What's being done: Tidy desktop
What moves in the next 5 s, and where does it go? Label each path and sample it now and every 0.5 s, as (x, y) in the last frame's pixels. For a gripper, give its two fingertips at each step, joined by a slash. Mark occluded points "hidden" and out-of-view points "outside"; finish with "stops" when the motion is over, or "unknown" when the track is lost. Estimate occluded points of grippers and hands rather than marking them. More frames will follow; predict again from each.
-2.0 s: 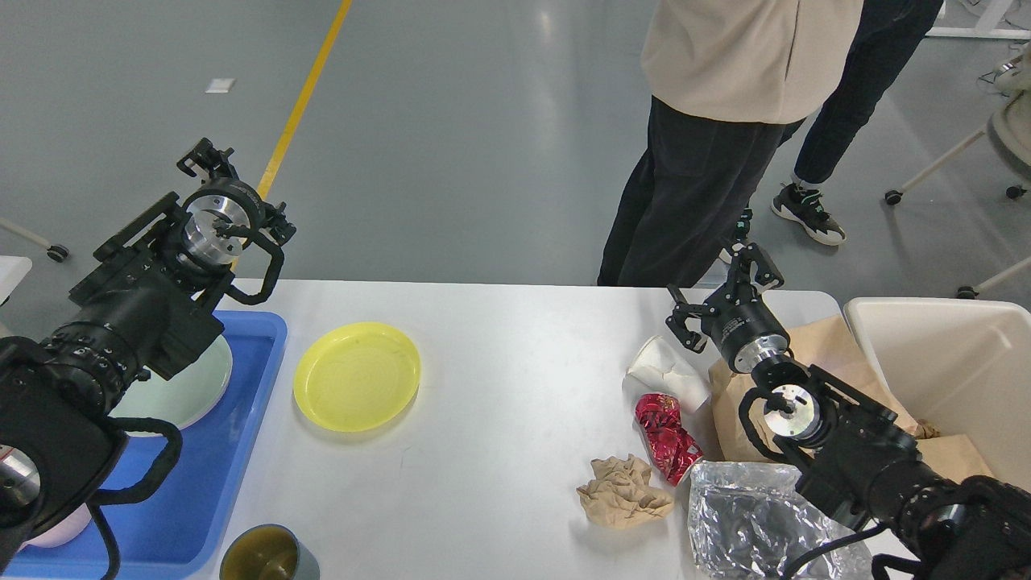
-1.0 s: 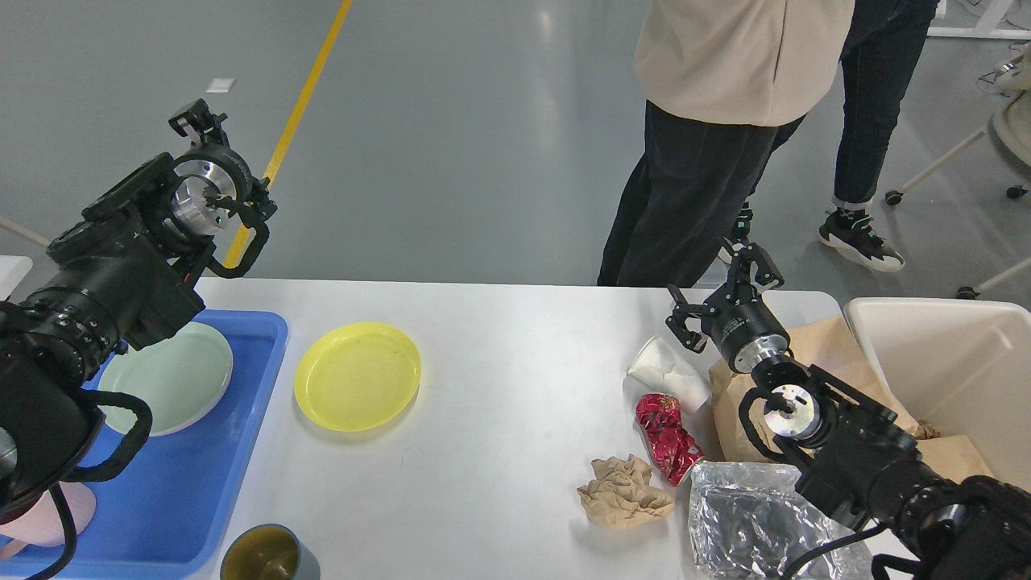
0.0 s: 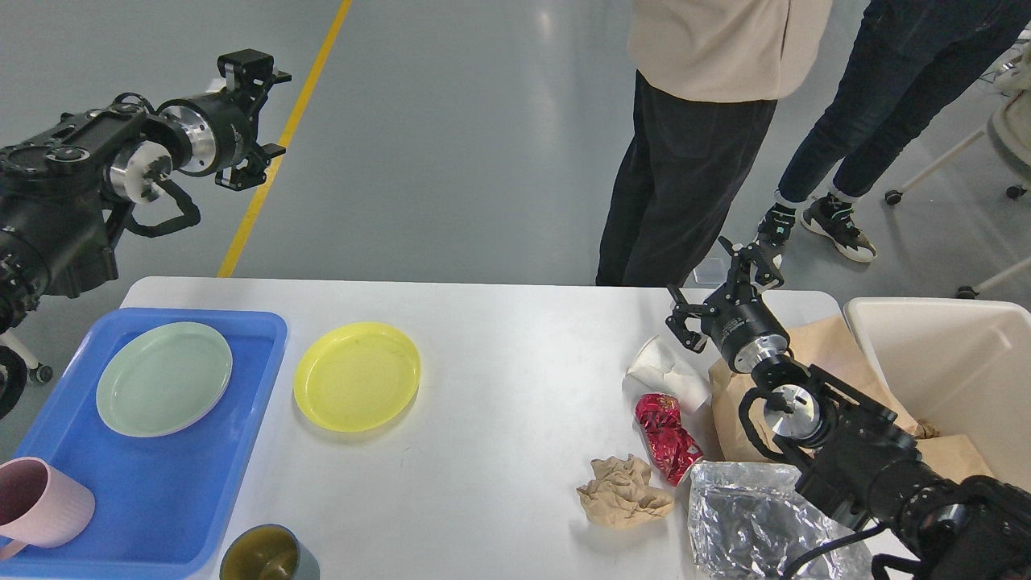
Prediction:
robot's left gripper: (279, 80)/(275, 146) (277, 72)/(256, 136) (281, 161)/(231, 205) (235, 218)/(177, 255) (258, 272)/(194, 305) (261, 320)/(186, 350) (251, 370)/(162, 392) (297, 420)/(211, 429) (334, 471)/(252, 467) (342, 510)/(261, 505) (344, 519)/(265, 516)

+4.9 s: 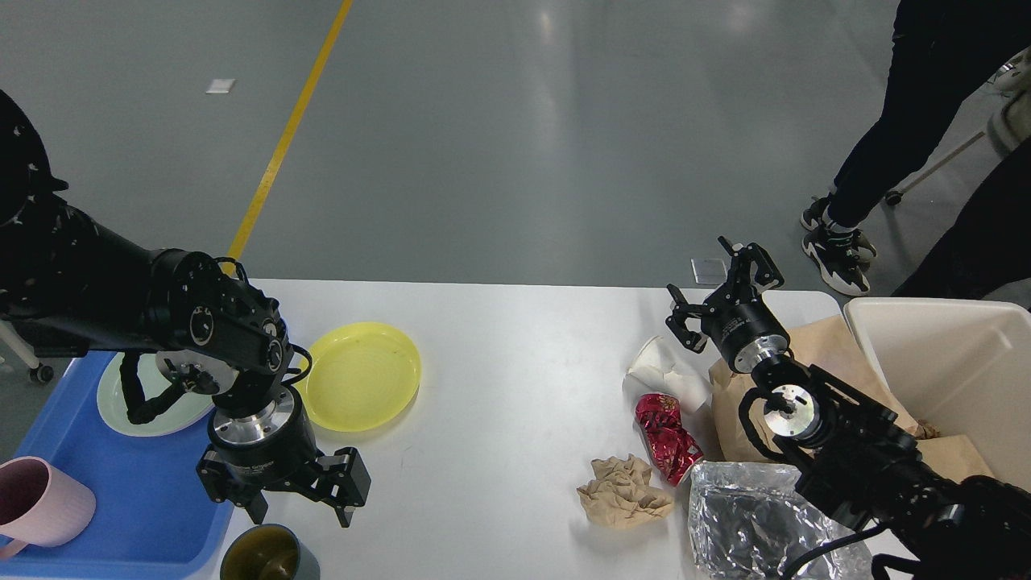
dark teal mug: (269, 561) (269, 561) (269, 561) (269, 561) (269, 561) (269, 561) (268, 563) (266, 568) (261, 574) (251, 577) (217, 570)
robot's left gripper: (345, 513)/(267, 510) (330, 532)/(251, 530) (332, 529)/(256, 530) (328, 549)/(250, 552) (330, 564)/(253, 568) (332, 566)/(257, 570) (325, 568)/(270, 571) (296, 577)/(278, 578) outside outside (251, 571)/(251, 571)

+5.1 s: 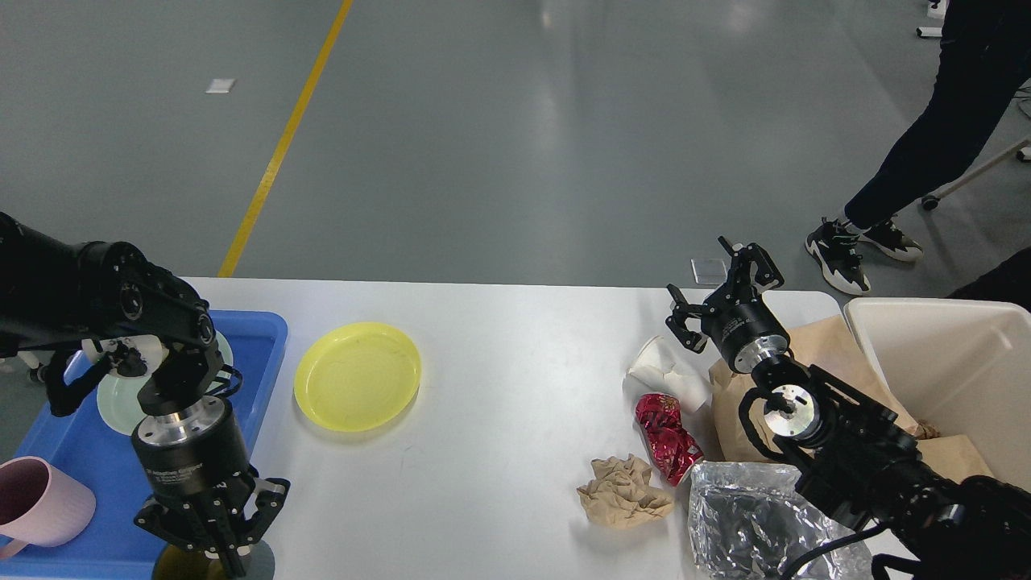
dark teal mug: (213, 569) (149, 503) (118, 488) (122, 485) (128, 492) (144, 481) (155, 475) (166, 470) stops
robot's left gripper: (242, 567)/(242, 567) (180, 492)/(180, 492) (146, 471)/(146, 471) (149, 470)/(149, 470) (149, 478)/(149, 478) (175, 459)/(175, 459) (178, 473)/(177, 473) (194, 470)/(161, 479) (209, 465)/(130, 486) (215, 364)/(135, 381) (268, 312)/(190, 320)

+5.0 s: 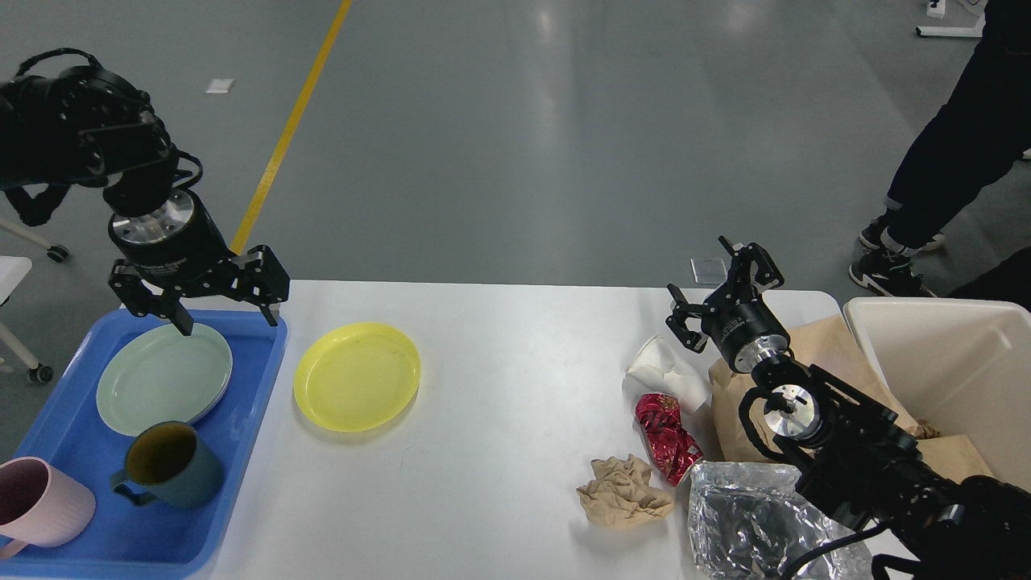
robot's left gripper: (275, 315)/(198, 322) (351, 303)/(283, 302) (357, 336)/(295, 353) (290, 357)/(233, 392) (295, 368)/(243, 407) (314, 375)/(265, 415) (324, 382)/(277, 421) (327, 385)/(283, 423) (323, 394)/(290, 421) (318, 402)/(297, 420) (318, 415)/(307, 424)

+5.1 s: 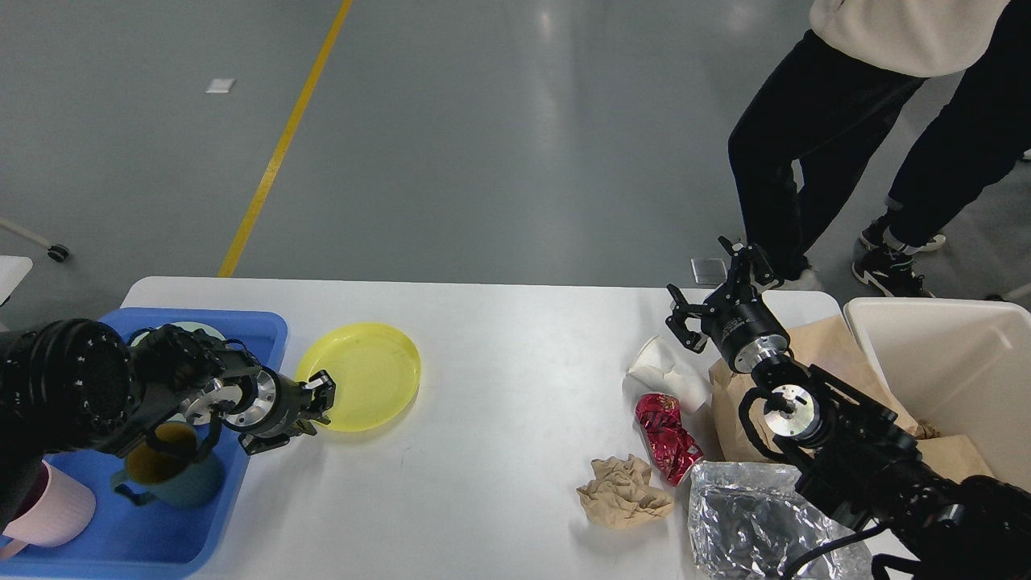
yellow plate: (358, 377) (383, 405) (383, 404) (393, 410) (370, 390) (314, 361) (205, 328) (146, 324) (140, 359) (151, 372) (157, 380)
robot's left gripper: (318, 417)/(308, 425) (316, 430)/(316, 430) (320, 436)/(320, 436) (327, 438)/(327, 438) (318, 423)/(318, 423) (241, 377)/(241, 377) (116, 349)/(116, 349) (60, 356)/(60, 356) (57, 390)/(57, 390) (78, 386)/(57, 400) (91, 381)/(55, 404)

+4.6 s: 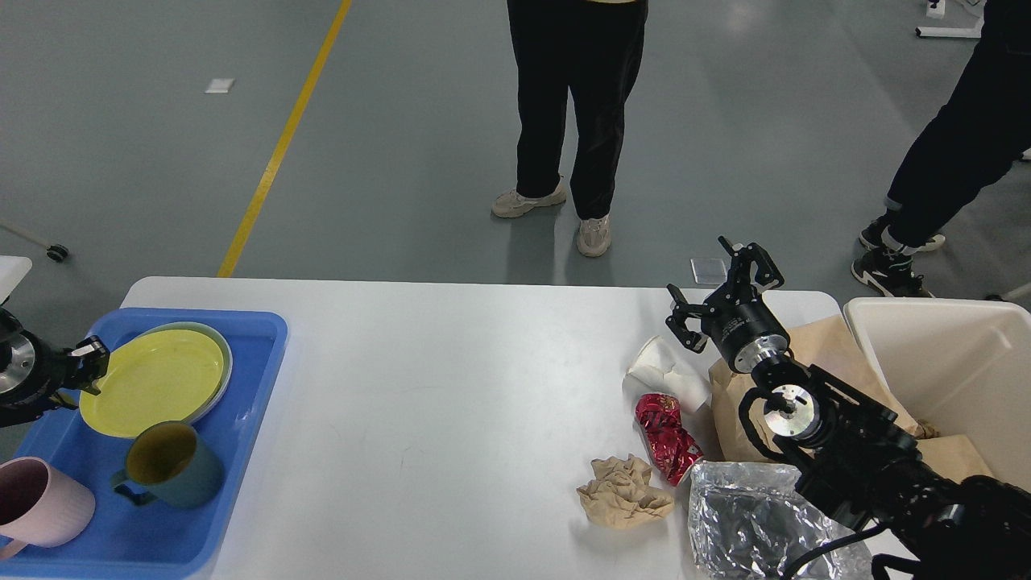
robot's left gripper: (86, 385)/(61, 401) (97, 378)/(47, 410) (132, 364)/(66, 407) (247, 258)/(190, 299) (333, 52)/(314, 124) outside outside/(337, 27) (303, 9)/(327, 85) (286, 169)/(323, 224) (267, 224)/(314, 267) (202, 222)/(266, 252)

